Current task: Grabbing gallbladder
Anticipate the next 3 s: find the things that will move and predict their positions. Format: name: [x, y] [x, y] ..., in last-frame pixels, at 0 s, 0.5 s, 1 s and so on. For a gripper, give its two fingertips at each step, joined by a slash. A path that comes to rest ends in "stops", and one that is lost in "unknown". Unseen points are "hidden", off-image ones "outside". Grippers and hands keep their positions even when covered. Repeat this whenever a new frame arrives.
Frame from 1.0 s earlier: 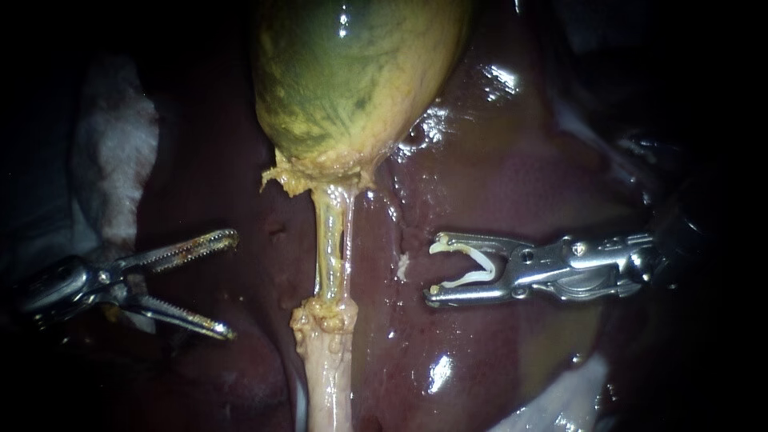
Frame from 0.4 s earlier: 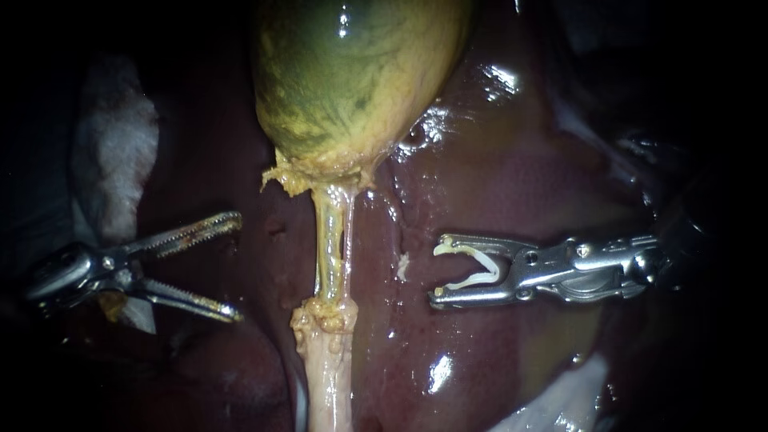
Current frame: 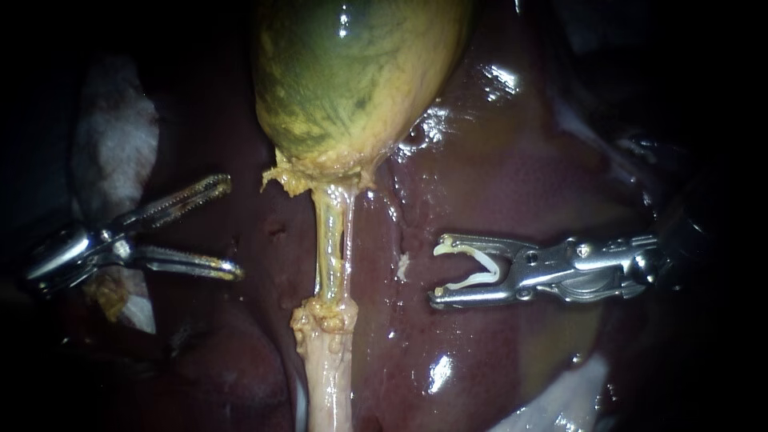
left gripper: [228, 181]/[241, 274] [271, 150]/[295, 215] [295, 152]/[313, 184] [301, 172]/[306, 181] [284, 182]/[289, 191] [266, 174]/[270, 183] [260, 168]/[264, 176]

